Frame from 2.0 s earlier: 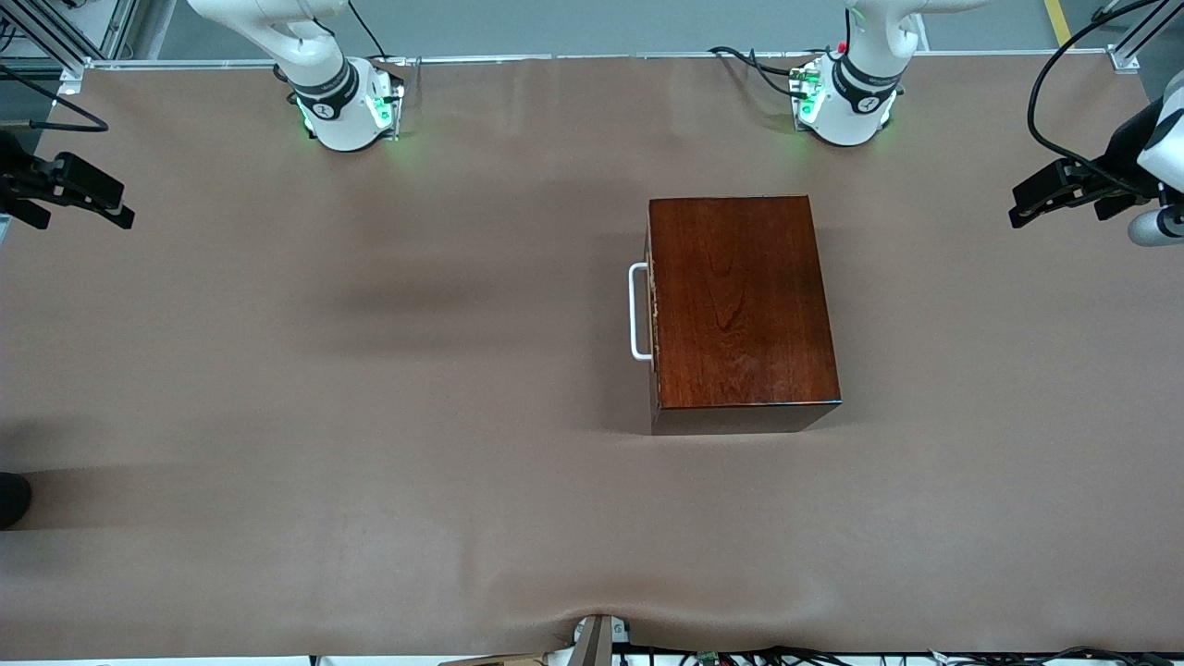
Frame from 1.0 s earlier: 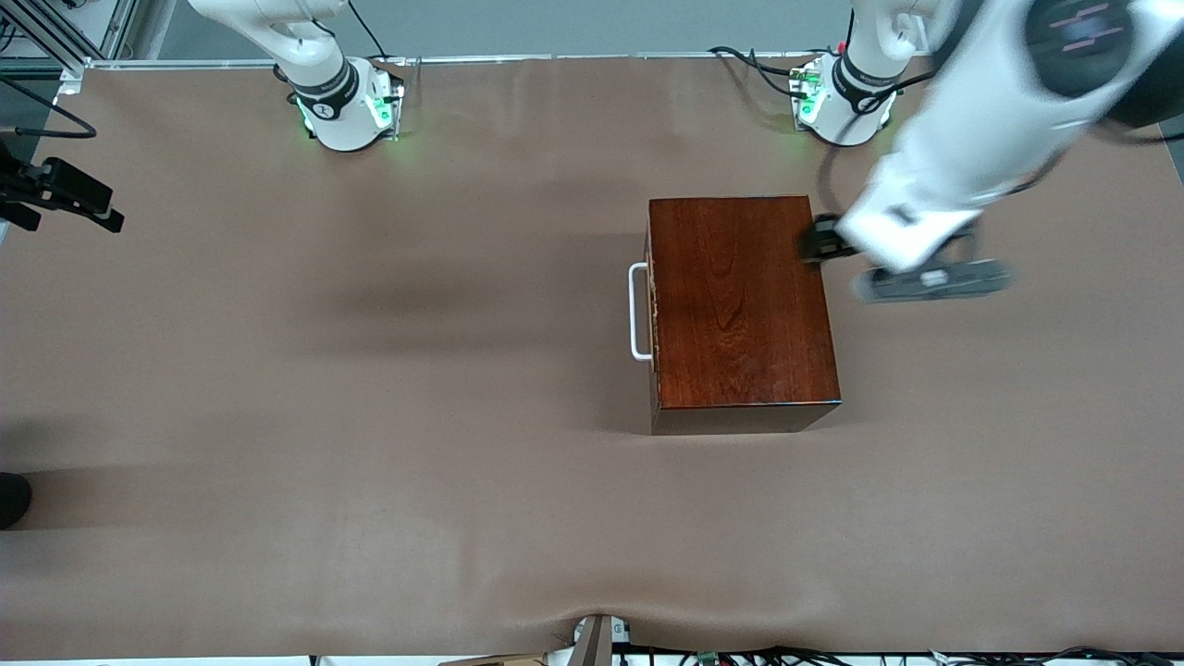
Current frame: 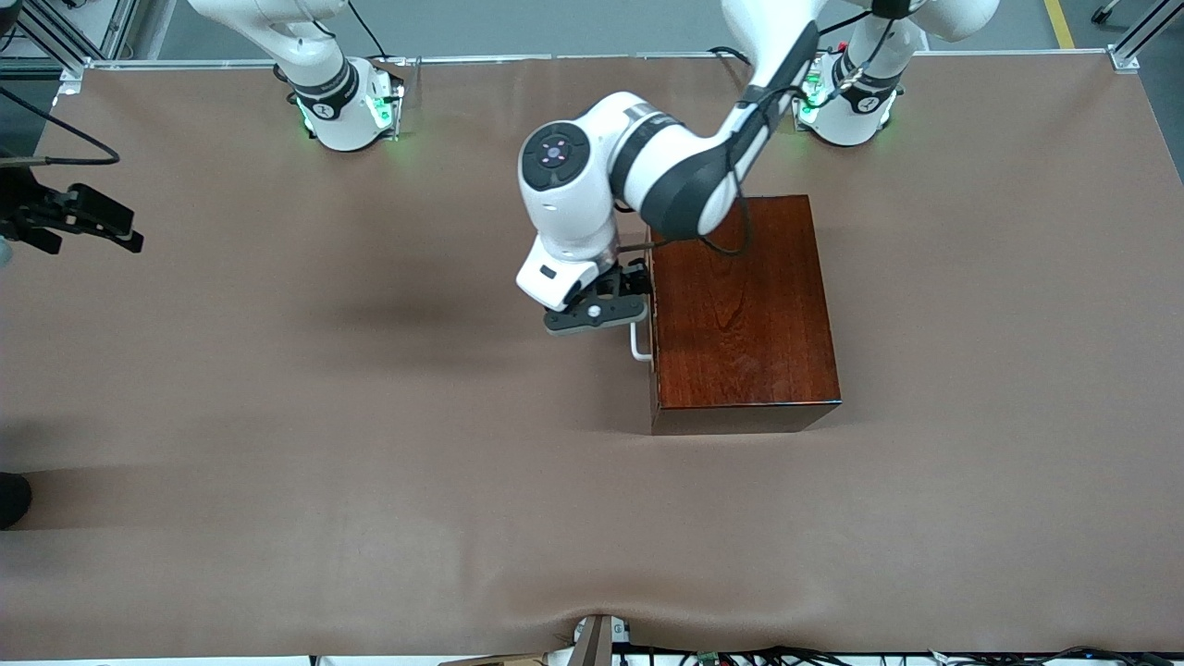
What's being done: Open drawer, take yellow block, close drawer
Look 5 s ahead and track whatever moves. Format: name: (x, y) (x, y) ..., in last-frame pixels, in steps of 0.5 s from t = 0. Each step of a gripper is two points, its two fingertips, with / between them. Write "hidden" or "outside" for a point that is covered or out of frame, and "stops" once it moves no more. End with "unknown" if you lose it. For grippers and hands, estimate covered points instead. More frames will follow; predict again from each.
wooden drawer with white handle: (722, 311) (722, 311) (718, 311) (715, 311) (706, 311) (687, 312) (670, 313) (661, 313) stops
robot's left gripper: (571, 313)/(628, 303) (577, 322)/(629, 312) (588, 324)/(639, 315) (583, 321)/(633, 314) (568, 323)/(618, 316) (544, 323)/(595, 318) (527, 328)/(578, 324) (515, 325)/(567, 322) (514, 323)/(566, 320) (515, 304)/(569, 300) (587, 282)/(651, 265)
robot's right gripper: (63, 247)/(139, 245) (90, 253)/(165, 249) (127, 269)/(199, 263) (156, 275)/(227, 262) (153, 282)/(223, 264) (162, 300)/(229, 269) (183, 324)/(238, 275) (242, 355)/(278, 294) (281, 374)/(303, 309) (303, 380)/(319, 316) (329, 377)/(341, 314)

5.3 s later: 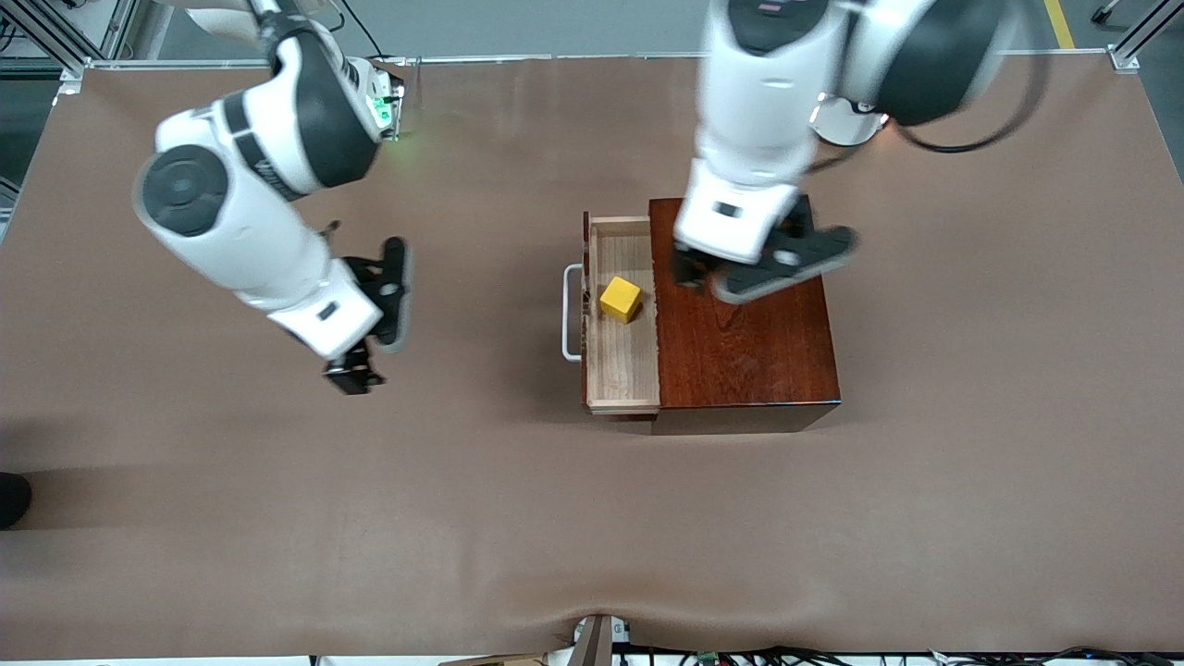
robot's left gripper: (701, 290)/(771, 264) (888, 304)/(964, 281) (1011, 290)/(1095, 277) (1014, 283)/(1097, 270) (1025, 281)/(1108, 265) (1024, 278)/(1107, 263) (1026, 277)/(1107, 262) (1022, 277)/(1103, 262) (1024, 277)/(1104, 262) (1026, 270)/(1108, 259) (1050, 250)/(1132, 240)
robot's right gripper: (379, 379)/(385, 316) (503, 347)/(508, 287) (587, 329)/(583, 273) (611, 314)/(606, 261) (615, 310)/(620, 257) (616, 320)/(628, 268) (613, 321)/(626, 270) (614, 316)/(629, 266) (618, 316)/(631, 269) (621, 311)/(628, 282) (629, 304)/(634, 274)

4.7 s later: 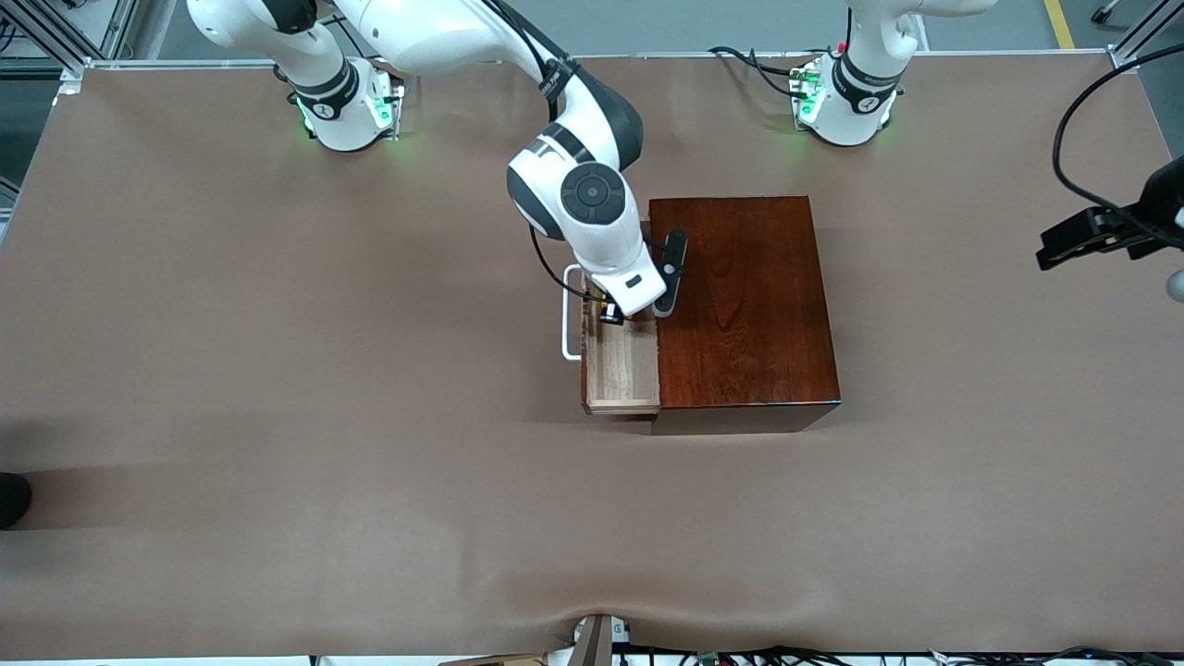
yellow block: hidden (627, 281) (561, 312) (416, 368) (317, 395) (281, 414) (271, 426) (257, 428) stops
robot's left gripper: (1043, 263)/(1126, 253) (1045, 243)/(1125, 234) (1027, 236)/(1105, 230) (1030, 236)/(1109, 230) (1029, 234)/(1108, 228) (1022, 234)/(1101, 229) (1025, 232)/(1104, 227) (1029, 229)/(1108, 223) (1027, 227)/(1107, 222) (1028, 226)/(1108, 221) (1037, 224)/(1122, 218)
robot's right gripper: (620, 314)/(627, 284) (629, 293)/(633, 262) (555, 325)/(566, 292) (400, 383)/(421, 351) (291, 411)/(313, 381) (258, 423)/(282, 400) (253, 435)/(281, 424) (236, 431)/(263, 434) (226, 430)/(266, 436) (177, 433)/(227, 438) (99, 357)/(164, 356)

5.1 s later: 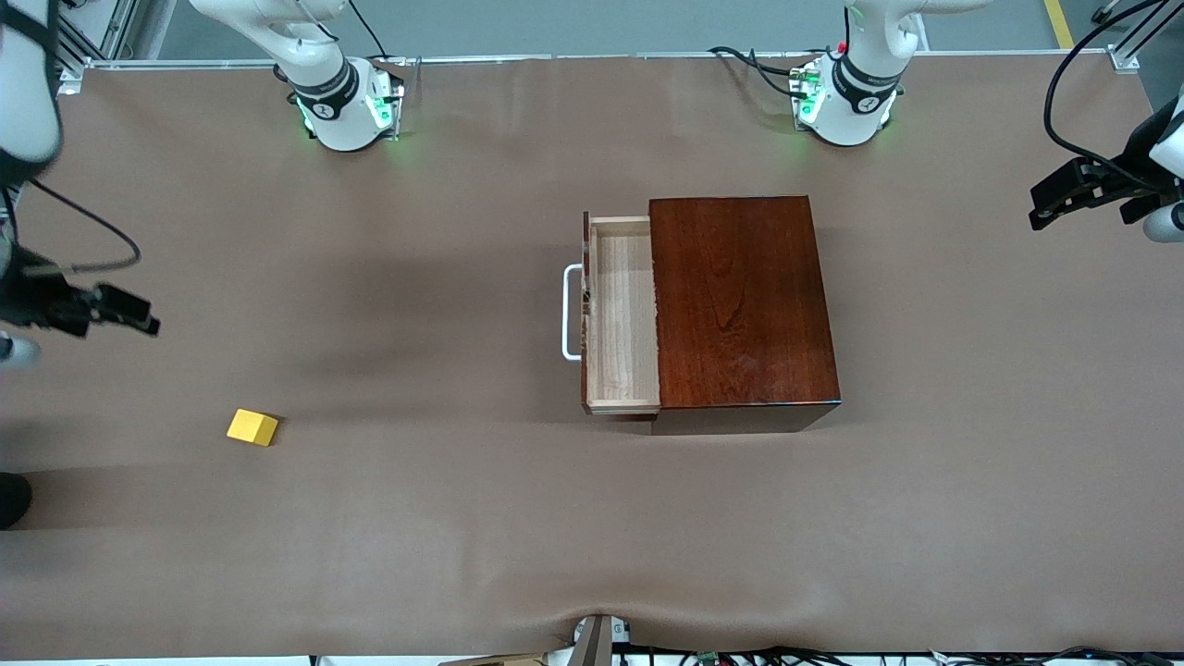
wooden drawer with white handle: (655, 313) (655, 313) (655, 313) (655, 313) (655, 313) (655, 313) (655, 313) (655, 313) (657, 313) (670, 313) (696, 312)
robot's left gripper: (1036, 224)/(1120, 218) (1041, 223)/(1127, 216) (1039, 223)/(1124, 216) (971, 222)/(1052, 222) (749, 248)/(823, 240) (570, 245)/(634, 229) (494, 276)/(546, 253) (493, 314)/(536, 288) (505, 325)/(547, 298) (530, 334)/(570, 303) (562, 336)/(599, 301)
robot's right gripper: (88, 334)/(155, 333) (78, 244)/(152, 242) (61, 233)/(134, 235) (62, 232)/(135, 234) (63, 232)/(136, 234) (62, 232)/(136, 234) (61, 232)/(134, 234) (58, 232)/(131, 234) (32, 232)/(104, 238) (52, 246)/(124, 250) (62, 253)/(134, 256)

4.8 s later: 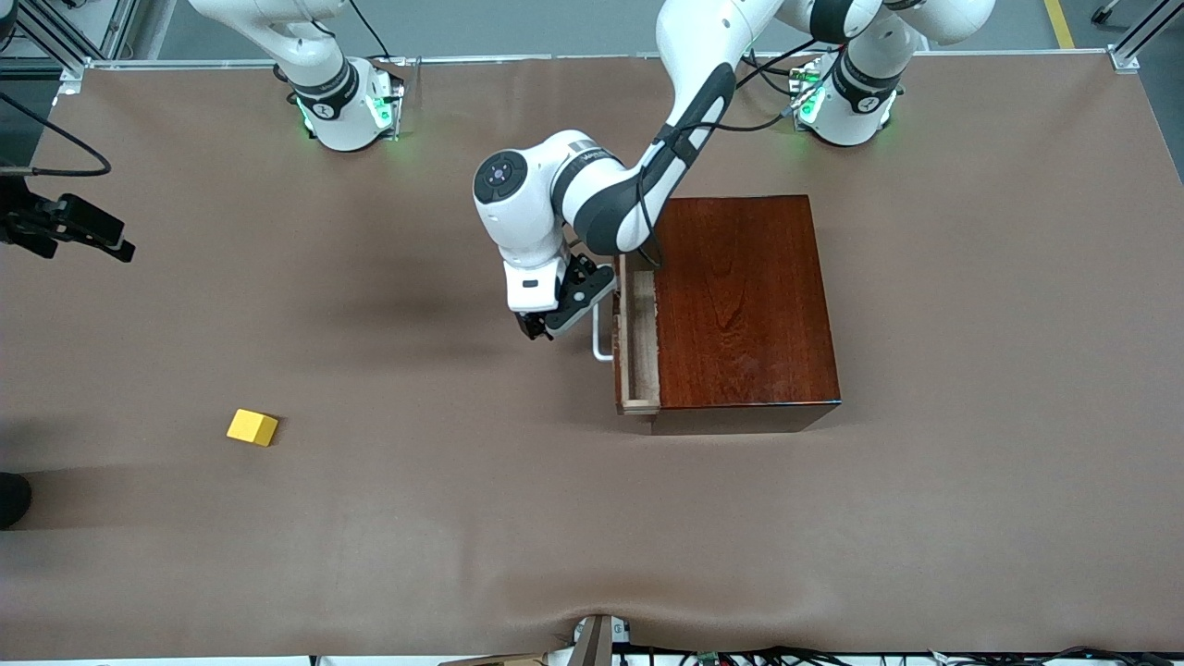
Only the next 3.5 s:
wooden drawer with white handle: (686, 313) (714, 311) stops
robot's left gripper: (550, 335)/(587, 301) (589, 339)/(622, 300) (589, 338)/(622, 299) (595, 316)/(640, 274) (789, 331)/(841, 282) (923, 305)/(988, 270) (993, 252)/(1067, 240) (997, 210)/(1075, 206)

